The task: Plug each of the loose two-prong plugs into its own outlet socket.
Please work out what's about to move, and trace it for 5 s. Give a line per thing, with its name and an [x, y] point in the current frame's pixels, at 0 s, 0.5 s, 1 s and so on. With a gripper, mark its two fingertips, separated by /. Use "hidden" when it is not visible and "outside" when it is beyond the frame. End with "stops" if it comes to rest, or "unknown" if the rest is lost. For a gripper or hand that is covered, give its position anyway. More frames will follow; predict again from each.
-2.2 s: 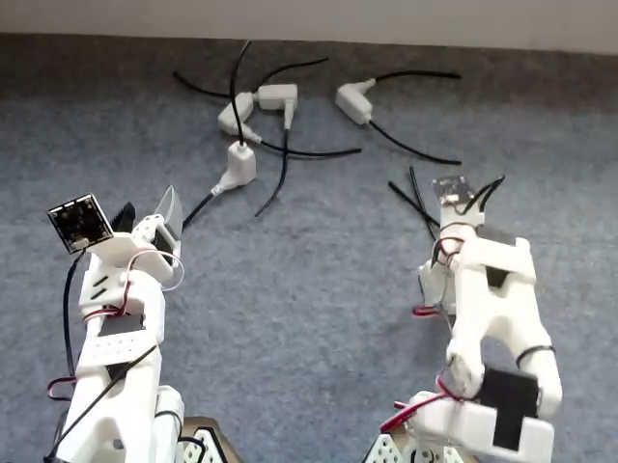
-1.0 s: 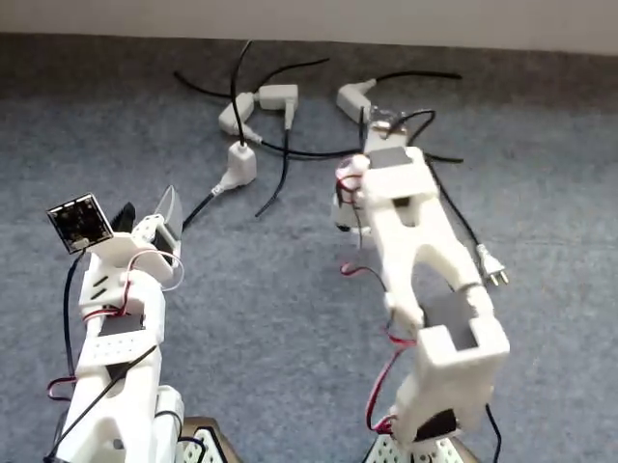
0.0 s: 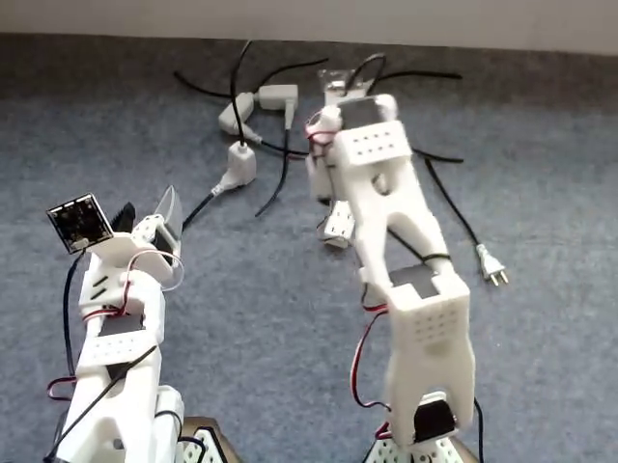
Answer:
white two-prong plug with black cord: [492, 265] [492, 265] [492, 265] [497, 263] [498, 262] [498, 262] [499, 262] [504, 260] [518, 223] [512, 149] [462, 95]
left gripper: [130, 203]/[172, 186] [130, 203]/[172, 186] [130, 203]/[172, 186] [130, 203]/[172, 186] [130, 203]/[172, 186] [130, 203]/[172, 186] [130, 203]/[172, 186] [130, 203]/[172, 186] [130, 203]/[172, 186] [137, 196]/[179, 181] [154, 181]/[197, 167]
right gripper: [323, 203]/[362, 196] [462, 225]/[495, 228] [454, 272]/[500, 264] [480, 266]/[517, 263] [488, 263]/[520, 260] [488, 268]/[516, 260] [491, 265]/[512, 260] [495, 263]/[515, 259] [508, 226]/[529, 222] [502, 154]/[523, 149] [452, 100]/[475, 96]

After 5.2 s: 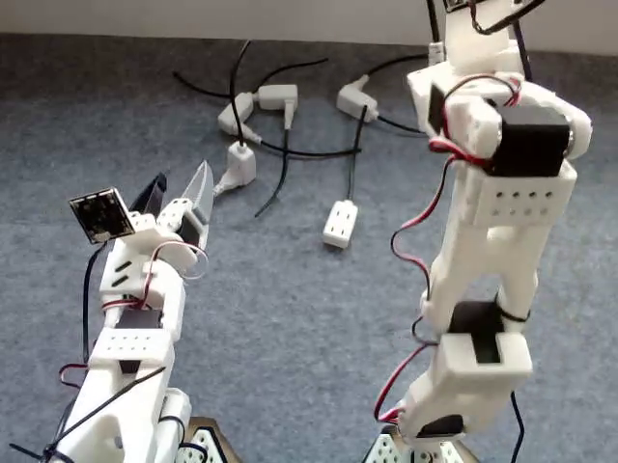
white two-prong plug with black cord: [439, 69] [404, 99] [389, 117] [402, 153] [373, 165] [367, 189] [383, 203] [377, 208] [372, 242] [359, 243] [346, 230]
left gripper: [162, 174]/[206, 161] [234, 146]/[280, 147] [320, 145]/[368, 176] [318, 181]/[372, 217] [324, 193]/[376, 237] [334, 192]/[381, 239] [347, 193]/[390, 246] [351, 203]/[401, 257] [366, 204]/[404, 254] [362, 192]/[398, 232] [349, 180]/[392, 208]
right gripper: [429, 75]/[453, 71] [384, 103]/[416, 97] [365, 116]/[399, 110] [377, 152]/[412, 146] [352, 164]/[383, 158] [348, 188]/[378, 180] [363, 199]/[394, 190] [356, 205]/[387, 193] [352, 238]/[379, 224] [360, 255]/[377, 245] [368, 258]/[383, 249]

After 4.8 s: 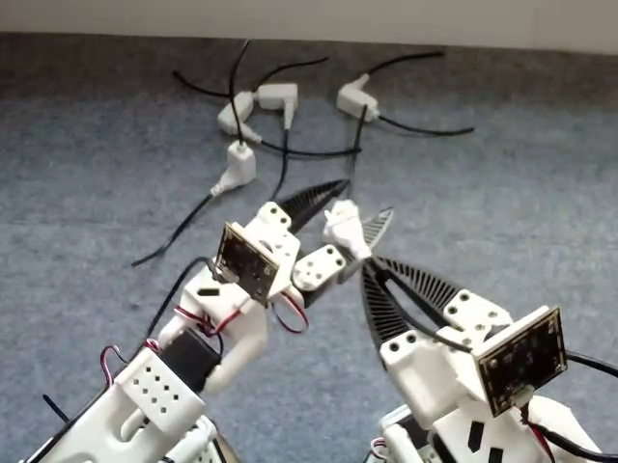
white two-prong plug with black cord: [347, 231] [346, 228] [335, 235] [292, 309] [281, 328] stops
left gripper: [349, 180]/[393, 208] [349, 180]/[391, 208] [349, 180]/[391, 207] [351, 183]/[394, 210] [260, 176]/[304, 189] [135, 164]/[181, 159] [61, 179]/[103, 159] [78, 206]/[113, 185] [81, 210]/[117, 189] [84, 212]/[120, 192] [87, 213]/[123, 194]
right gripper: [366, 262]/[376, 257] [371, 249]/[398, 233] [340, 240]/[382, 214] [322, 236]/[339, 226] [317, 239]/[331, 232] [316, 244]/[336, 235] [284, 256]/[311, 243] [265, 278]/[292, 262] [268, 293]/[296, 277] [267, 312]/[295, 297] [266, 331]/[294, 314]

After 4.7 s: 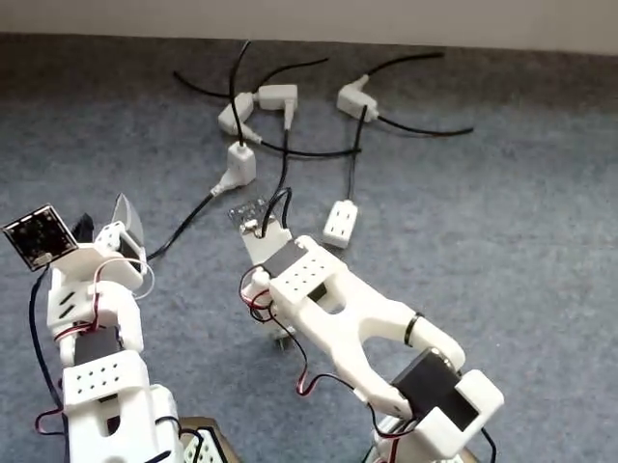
white two-prong plug with black cord: [283, 325] [283, 325] [283, 325] [284, 310] [268, 277] [283, 323] stops
left gripper: [87, 213]/[123, 194] [87, 213]/[123, 194] [87, 213]/[123, 194] [100, 210]/[135, 193] [176, 192]/[216, 188] [252, 191]/[293, 205] [129, 168]/[173, 163] [90, 175]/[127, 157] stops
right gripper: [269, 324]/[296, 309] [262, 338]/[291, 318] [268, 334]/[286, 319] [267, 302]/[280, 291] [262, 209]/[275, 201] [266, 174]/[279, 167] [264, 243]/[287, 231] [259, 307]/[288, 290] [268, 321]/[295, 305] [271, 328]/[297, 312] [273, 329]/[295, 316]

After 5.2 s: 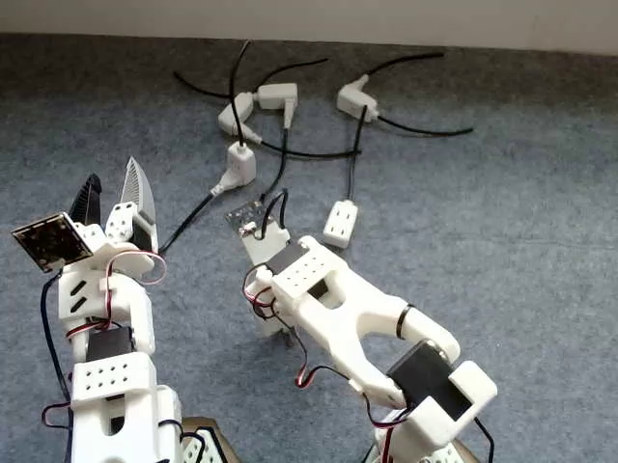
white two-prong plug with black cord: [283, 323] [294, 302] [301, 245] [311, 165] [311, 151] [322, 160] [331, 205] [334, 214] [336, 205] [344, 156] [378, 122]
left gripper: [95, 174]/[132, 157] [106, 174]/[144, 159] [143, 170]/[182, 158] [230, 175]/[269, 177] [309, 189]/[349, 211] [310, 185]/[351, 212] [319, 190]/[357, 224] [322, 189]/[359, 226] [320, 190]/[357, 224] [301, 186]/[340, 211] [266, 190]/[309, 205]
right gripper: [274, 330]/[294, 317] [286, 309]/[305, 297] [293, 252]/[313, 240] [301, 171]/[322, 161] [301, 159]/[322, 149] [312, 167]/[334, 157] [320, 209]/[343, 200] [323, 215]/[346, 208] [326, 214]/[347, 204] [334, 163]/[356, 156] [369, 131]/[389, 123]

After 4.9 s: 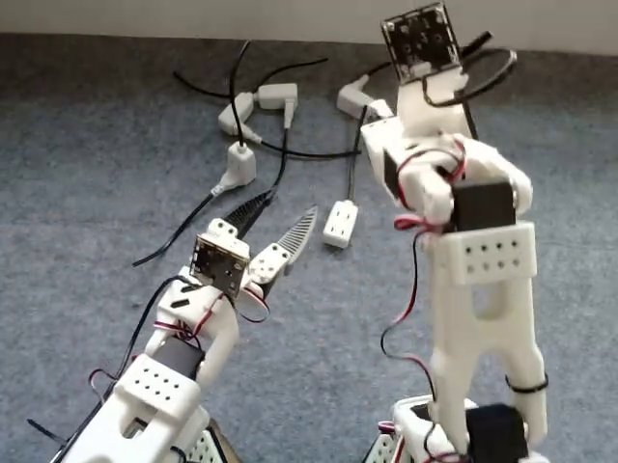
white outlet socket with black cord: [340, 224] [340, 224] [340, 224] [340, 224] [340, 224] [340, 224] [342, 223] [344, 222] [344, 219] [350, 210] [355, 204]
white two-prong plug with black cord: [382, 113] [367, 149] [351, 185] [339, 214] [341, 213] [341, 214] [342, 217] [344, 217] [344, 214] [350, 204] [355, 197]
left gripper: [273, 190]/[317, 205] [245, 190]/[288, 202] [217, 191]/[260, 199] [195, 191]/[238, 196] stops
right gripper: [373, 122]/[394, 115] [360, 158]/[376, 147] [346, 195]/[358, 180] [336, 225]/[344, 205] [338, 224]/[347, 205] [337, 225]/[347, 205] [338, 227]/[347, 208] [340, 228]/[349, 208] [337, 226]/[353, 208] [339, 215]/[363, 202] [341, 206]/[369, 200]

